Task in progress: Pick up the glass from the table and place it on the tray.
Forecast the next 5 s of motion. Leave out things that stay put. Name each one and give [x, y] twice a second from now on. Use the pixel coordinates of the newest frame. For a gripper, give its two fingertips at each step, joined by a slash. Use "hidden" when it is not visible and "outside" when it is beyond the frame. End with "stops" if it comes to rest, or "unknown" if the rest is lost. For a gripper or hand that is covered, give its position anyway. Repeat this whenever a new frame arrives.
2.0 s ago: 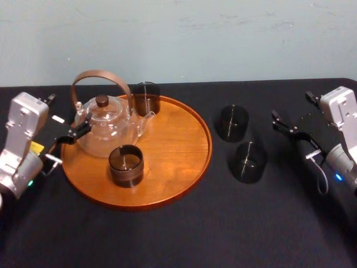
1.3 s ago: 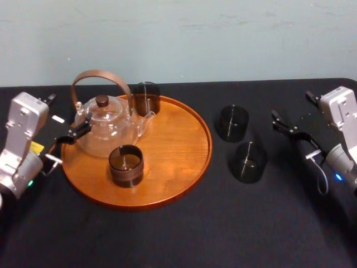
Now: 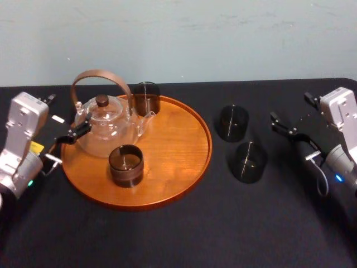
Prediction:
smoky glass cup: [249, 162] [249, 162] [249, 162] [249, 162] [248, 163] [247, 163] [247, 163] [246, 162] [244, 160] [243, 160] [241, 159]
robot's right gripper: [274, 110]/[305, 93] [263, 131]/[292, 113] [255, 144]/[284, 124] [249, 151]/[275, 133] [243, 160]/[268, 144] [239, 168]/[263, 151] [238, 169]/[261, 153] [235, 164]/[259, 148] [227, 163]/[249, 147] stops

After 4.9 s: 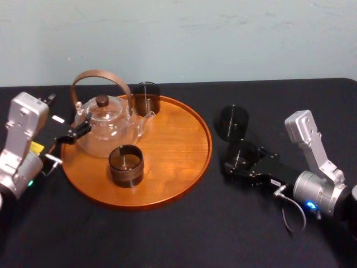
smoky glass cup: [242, 160] [240, 158] [225, 157] [196, 157] [182, 156] [177, 154] [176, 155] [176, 158] stops
robot's right gripper: [226, 162]/[247, 148] [225, 161]/[245, 146] [208, 162]/[228, 144] [179, 164]/[198, 144] [167, 162]/[185, 142] [162, 160]/[180, 140] [162, 160]/[179, 141] [161, 163]/[179, 145] [160, 164]/[180, 144] [164, 160]/[184, 138] [175, 156]/[196, 133]

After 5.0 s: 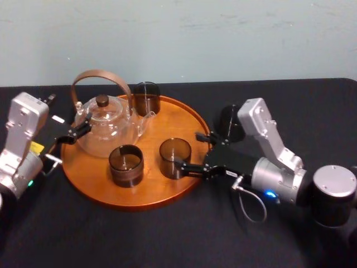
robot's right gripper: [175, 156]/[196, 133] [206, 153]/[228, 134] [235, 134]/[259, 120] [240, 128]/[264, 116] [235, 126]/[259, 115] [229, 122]/[252, 111] [226, 118]/[249, 107] stops

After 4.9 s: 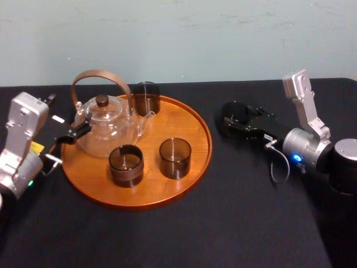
smoky glass cup: [235, 119] [235, 119] [235, 119] [235, 119] [235, 119] [235, 119] [235, 119] [235, 119] [231, 117] [225, 114] [213, 111]
robot's right gripper: [226, 117]/[246, 107] [226, 117]/[246, 107] [226, 117]/[246, 107] [226, 117]/[246, 107] [226, 117]/[246, 107] [226, 117]/[246, 107] [226, 117]/[246, 107] [226, 117]/[246, 107] [226, 117]/[246, 107] [219, 113]/[239, 102] [198, 108]/[217, 93]

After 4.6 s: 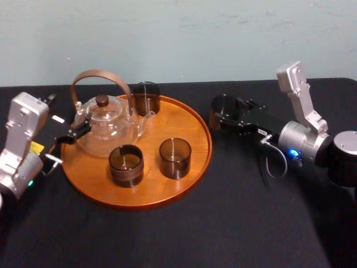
smoky glass cup: [224, 113] [210, 110] [195, 108] [183, 107] [176, 110] [175, 115] [175, 116] stops
robot's right gripper: [216, 112]/[236, 99] [193, 107]/[212, 92] [181, 107]/[199, 90] [175, 107]/[191, 91] [168, 110]/[184, 93] [168, 115]/[184, 99] [167, 116]/[185, 99] [170, 111]/[188, 95] [183, 94]/[203, 76] [227, 88]/[251, 72] [251, 88]/[276, 77]

